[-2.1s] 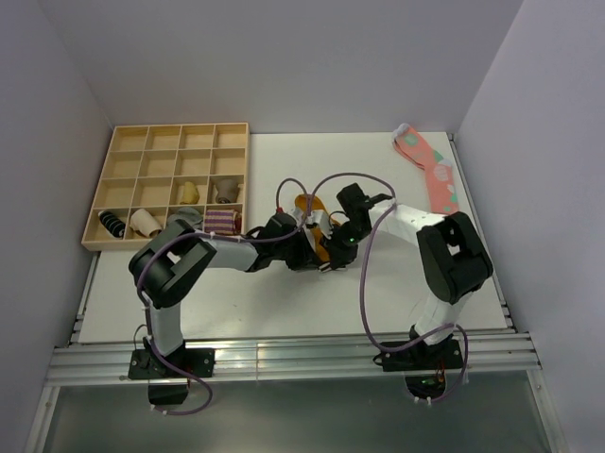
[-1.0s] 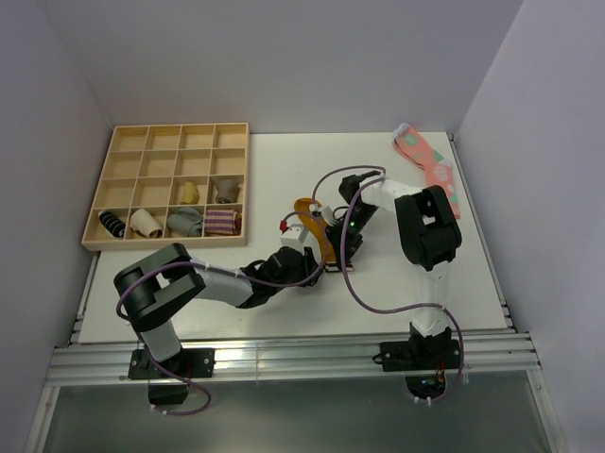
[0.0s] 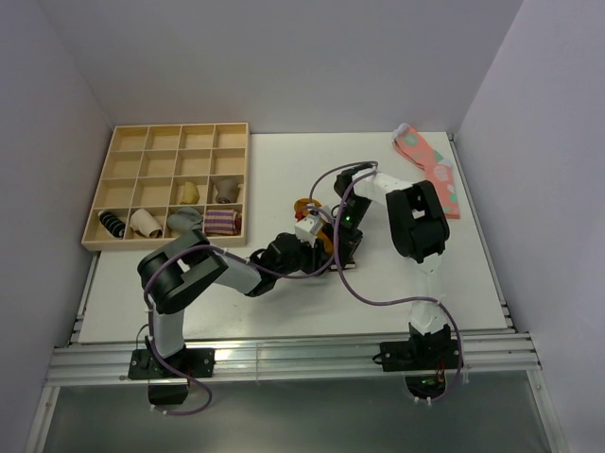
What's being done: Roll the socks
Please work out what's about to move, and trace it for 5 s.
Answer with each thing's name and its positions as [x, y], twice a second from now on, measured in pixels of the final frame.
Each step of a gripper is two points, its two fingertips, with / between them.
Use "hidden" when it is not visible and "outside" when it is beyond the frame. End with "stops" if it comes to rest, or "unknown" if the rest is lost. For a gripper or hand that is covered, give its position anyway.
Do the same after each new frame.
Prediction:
robot's right gripper: [342, 266]/[343, 265] [342, 267]/[343, 266] [341, 267]/[341, 266] [335, 267]/[340, 264] [338, 245]/[344, 241] [360, 230]/[366, 227] [362, 244]/[366, 238] [348, 261]/[350, 251] [342, 268]/[343, 257] stops

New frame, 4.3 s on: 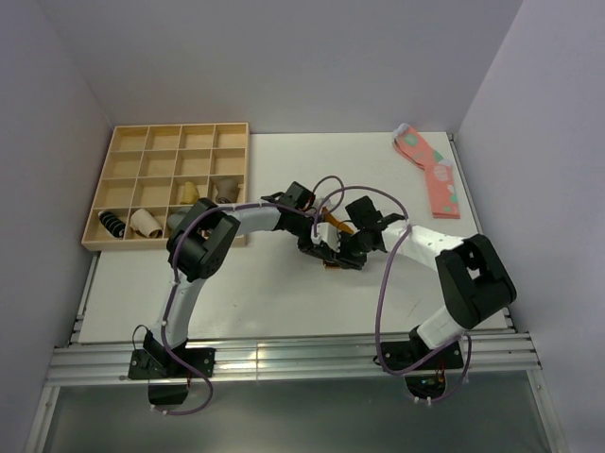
mustard orange sock: [332, 234] [333, 237] [333, 241] [335, 244] [339, 245] [342, 246] [345, 246] [349, 246] stops
robot's left gripper: [331, 261]/[331, 261] [331, 261]/[331, 260] [325, 263]/[328, 261] [323, 256]/[330, 256] [331, 261]/[340, 266] [338, 267]/[346, 274] [346, 269]/[347, 270] stops
robot's right gripper: [342, 267]/[342, 259] [342, 263]/[342, 261] [344, 263]/[344, 262] [354, 275]/[354, 275] [355, 276]/[356, 275] [355, 275]/[356, 275] [356, 275]/[357, 274] [354, 258]/[358, 254] [372, 227]/[378, 225] [382, 222]/[389, 221] [380, 244]/[385, 239]

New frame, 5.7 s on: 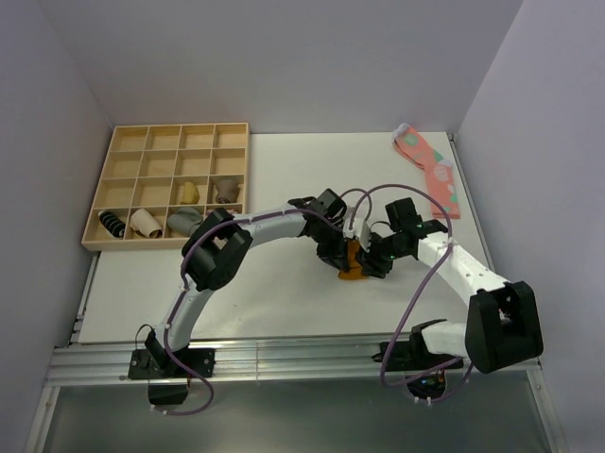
mustard orange sock: [350, 248] [350, 248] [350, 248] [349, 248] [348, 247] [347, 247] [347, 247] [347, 247] [341, 248] [336, 249] [333, 251]
robot's left gripper: [346, 271]/[347, 271] [346, 271]/[348, 271] [347, 271]/[348, 271] [345, 271]/[347, 270] [332, 248]/[339, 246] [319, 221]/[327, 218] [319, 223]/[328, 220] [326, 222]/[326, 222] [311, 221]/[311, 221] [305, 224]/[305, 224] [298, 227]/[298, 227]
robot's right gripper: [361, 274]/[363, 263] [360, 277]/[362, 266] [365, 280]/[366, 275] [366, 276]/[366, 275] [366, 276]/[366, 275] [366, 276]/[366, 275] [366, 276]/[366, 275] [366, 276]/[366, 275] [363, 275]/[363, 274] [359, 277]/[359, 276] [357, 277]/[357, 277]

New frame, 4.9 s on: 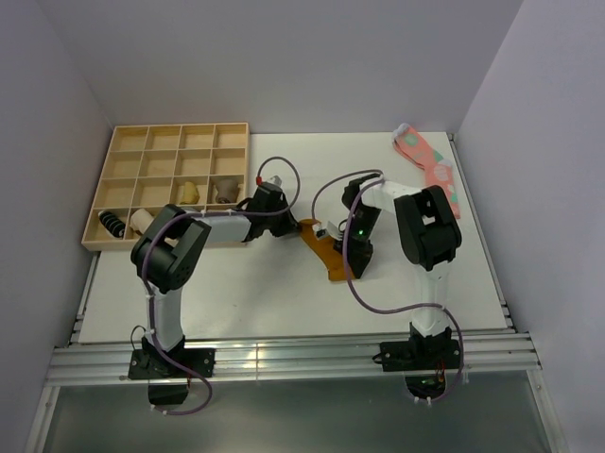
robot's left gripper: [299, 227]/[299, 227] [298, 232]/[302, 231] [312, 251]/[318, 252] [333, 265]/[341, 270] [337, 268]/[344, 274] [343, 270]/[344, 270] [348, 270]/[348, 270] [350, 269]/[350, 269] [348, 267]/[348, 267] stops
robot's right gripper: [357, 277]/[357, 277] [357, 279]/[357, 278] [356, 279]/[357, 278] [356, 279]/[356, 278] [356, 279]/[356, 279] [357, 279]/[357, 279] [350, 258]/[354, 254] [360, 227]/[366, 224] [374, 238]/[379, 233] [363, 271]/[365, 261] [356, 272]/[358, 259]

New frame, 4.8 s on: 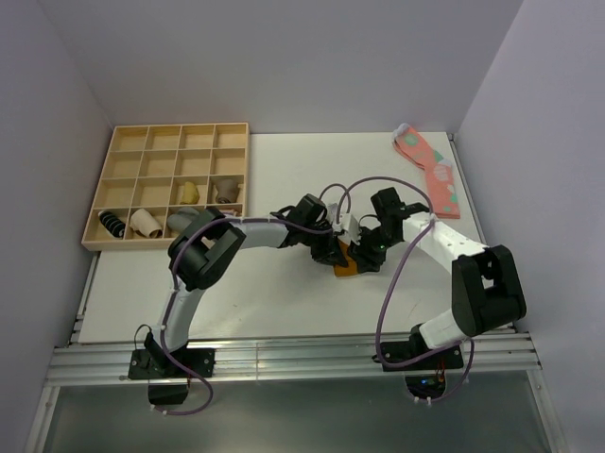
mustard orange sock: [341, 253] [341, 253] [341, 253] [340, 253] [336, 252] [331, 249] [328, 248] [328, 250] [331, 253] [334, 256] [335, 258]
robot's left gripper: [346, 266]/[346, 266] [346, 266]/[346, 266] [346, 266]/[346, 266] [343, 266]/[345, 265] [335, 266]/[342, 262] [324, 260]/[333, 255] [318, 260]/[326, 255] [313, 258]/[322, 256] [328, 261]/[336, 264] [333, 265]/[341, 271] [337, 271]/[340, 272]
robot's right gripper: [358, 271]/[360, 259] [356, 274]/[357, 262] [356, 271]/[356, 266] [355, 269]/[355, 267] [350, 271]/[350, 270] [346, 269]/[346, 267] [347, 269]/[347, 268] [353, 275]/[353, 274] stops

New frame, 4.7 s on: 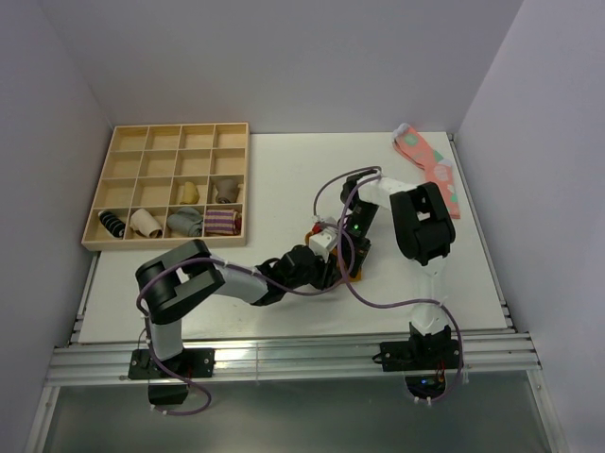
robot's left gripper: [332, 268]/[341, 274] [339, 271]/[339, 271] [341, 272]/[341, 272] [337, 272]/[337, 272] [336, 271]/[336, 271] [335, 272]/[335, 272] [334, 272]/[334, 272] [333, 272]/[333, 272] [333, 272]/[333, 272] [325, 269]/[328, 268] [317, 263]/[321, 261]
robot's right gripper: [353, 276]/[353, 275] [351, 277]/[353, 275] [343, 259]/[348, 257] [353, 241]/[357, 236] [356, 260]/[358, 252] [352, 273]/[353, 263] [351, 277]/[352, 266] [349, 282]/[350, 268] [347, 275]/[347, 273] [343, 277]/[344, 275] [343, 278]/[343, 275]

